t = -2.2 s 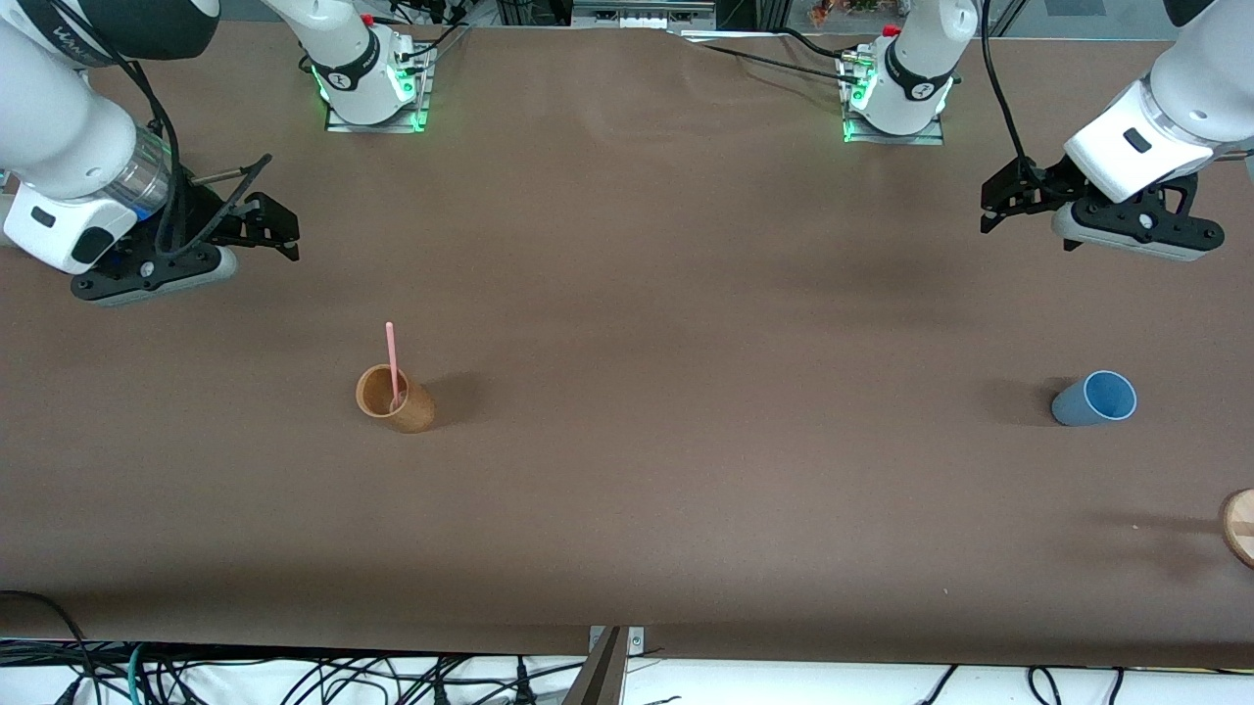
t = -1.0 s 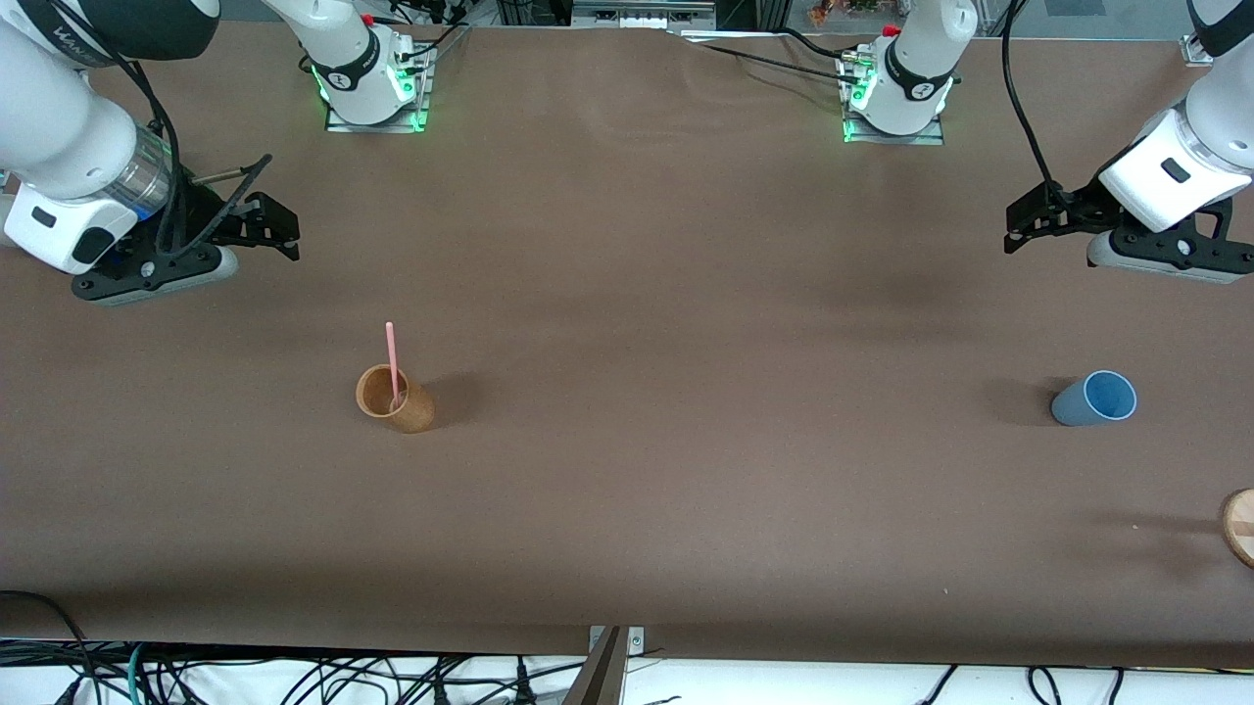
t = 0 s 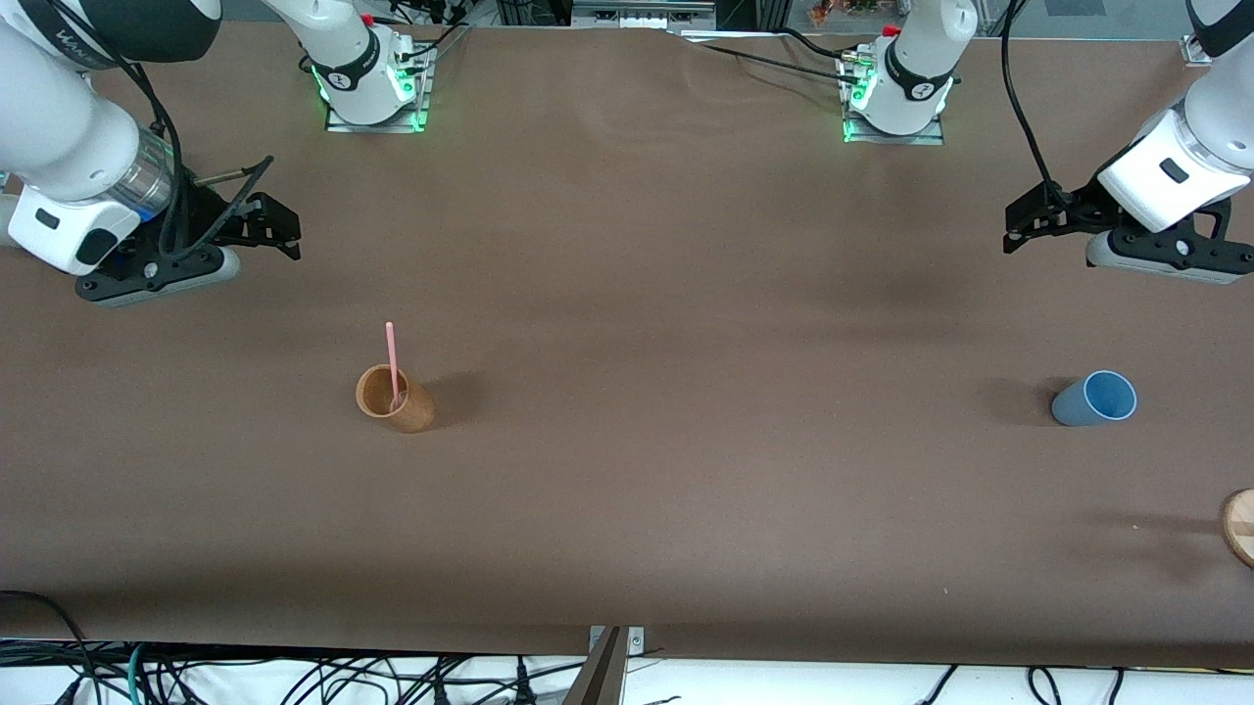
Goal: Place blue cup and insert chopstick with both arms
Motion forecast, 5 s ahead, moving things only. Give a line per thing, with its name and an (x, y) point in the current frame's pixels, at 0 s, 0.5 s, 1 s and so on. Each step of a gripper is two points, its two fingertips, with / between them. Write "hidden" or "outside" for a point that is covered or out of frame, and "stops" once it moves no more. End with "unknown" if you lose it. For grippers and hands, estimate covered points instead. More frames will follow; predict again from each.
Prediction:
blue cup: (1093, 400) (1093, 400) (1093, 400) (1093, 400) (1093, 400) (1093, 400) (1093, 400) (1084, 402) (1023, 401) (872, 370) (703, 333)
pink chopstick: (392, 366) (392, 366) (392, 366) (392, 366) (392, 366) (392, 366) (392, 366) (395, 370) (401, 377) (380, 358) (352, 324)
brown wooden cup: (394, 398) (394, 398) (394, 398) (394, 398) (394, 398) (394, 398) (394, 398) (402, 401) (424, 410) stops
robot's left gripper: (1009, 246)/(1085, 258) (1008, 244)/(1084, 257) (1008, 244)/(1084, 256) (1008, 264)/(1084, 276) (1045, 286)/(1113, 309) (1114, 375)/(1172, 415) (1108, 380)/(1149, 419) (1102, 409)/(1110, 417) (1046, 423)/(1049, 425) (893, 385)/(896, 387) (706, 337)/(709, 338)
robot's right gripper: (218, 272)/(293, 254) (218, 272)/(293, 254) (218, 272)/(293, 254) (218, 272)/(293, 254) (234, 282)/(305, 265) (319, 339)/(379, 323) (371, 358)/(422, 345) (387, 357)/(410, 351) (389, 357)/(395, 356) (368, 340)/(374, 339) (324, 292)/(330, 290)

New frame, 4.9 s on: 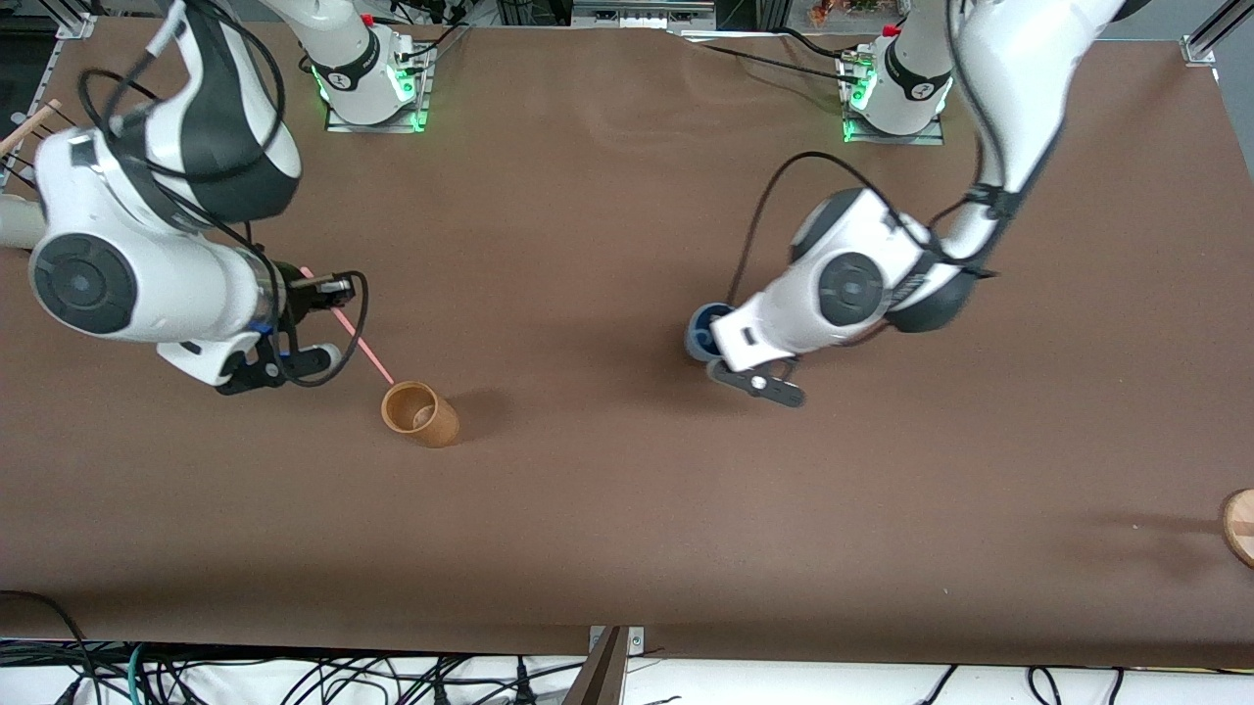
blue cup: (709, 333) (676, 332) (660, 331) stops
pink chopstick: (349, 327) (366, 311) (428, 300) (529, 293) (629, 287) (661, 282) (657, 292) stops
robot's left gripper: (735, 342)/(738, 343) (678, 338)/(684, 339) (666, 343)/(705, 351) (782, 350)/(848, 351) (900, 324)/(973, 318) (990, 331)/(1066, 337) (1016, 305)/(1096, 308) (1013, 305)/(1094, 309) (996, 300)/(1077, 307) stops
robot's right gripper: (333, 303)/(340, 301) (324, 275)/(330, 274) (412, 286)/(419, 285) (535, 272)/(542, 272) (628, 252)/(633, 253) (659, 240)/(665, 241) (653, 248)/(659, 249) (623, 273)/(659, 281) (464, 320)/(531, 329) (266, 297)/(339, 294) (227, 282)/(304, 276)

